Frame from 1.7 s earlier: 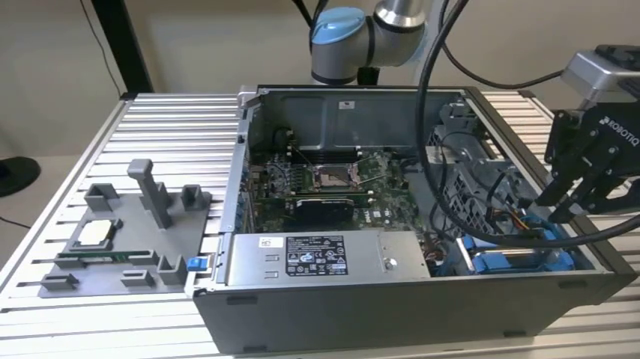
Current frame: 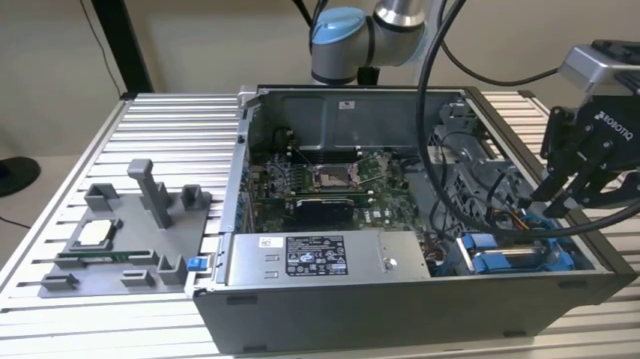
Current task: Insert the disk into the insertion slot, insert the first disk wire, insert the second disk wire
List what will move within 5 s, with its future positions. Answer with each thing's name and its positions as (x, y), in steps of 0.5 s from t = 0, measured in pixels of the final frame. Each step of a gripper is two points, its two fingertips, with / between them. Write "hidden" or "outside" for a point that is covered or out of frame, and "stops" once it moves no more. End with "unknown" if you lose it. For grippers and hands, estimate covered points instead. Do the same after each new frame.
gripper: (531, 171)/(575, 227) (525, 164)/(567, 216) (520, 157)/(560, 207) (517, 153)/(555, 202) (517, 152)/(555, 199) (520, 152)/(558, 200) (517, 154)/(555, 202) (519, 158)/(558, 207) (519, 163)/(558, 212) (517, 166)/(555, 215) (516, 168)/(554, 217)

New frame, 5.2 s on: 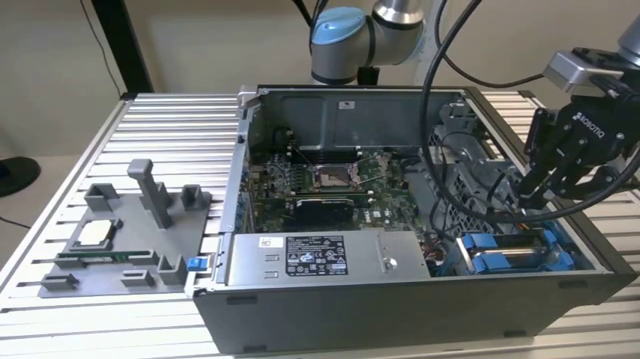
gripper: (516, 168)/(553, 218) (515, 169)/(553, 219) (524, 195)/(529, 202) (526, 200)/(526, 200) (526, 200)/(526, 200) (527, 198)/(527, 198) (530, 200)/(530, 200) (530, 203)/(530, 203) (529, 208)/(529, 208) (527, 212)/(527, 212) (526, 217)/(526, 217)

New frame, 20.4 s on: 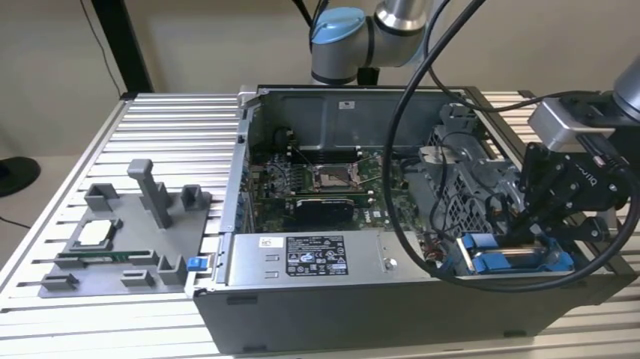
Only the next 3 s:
gripper: (519, 233)/(519, 233) (519, 232)/(519, 232) (518, 230)/(518, 230) (514, 187)/(551, 248) (522, 174)/(563, 236) (529, 165)/(571, 227) (531, 161)/(574, 223)

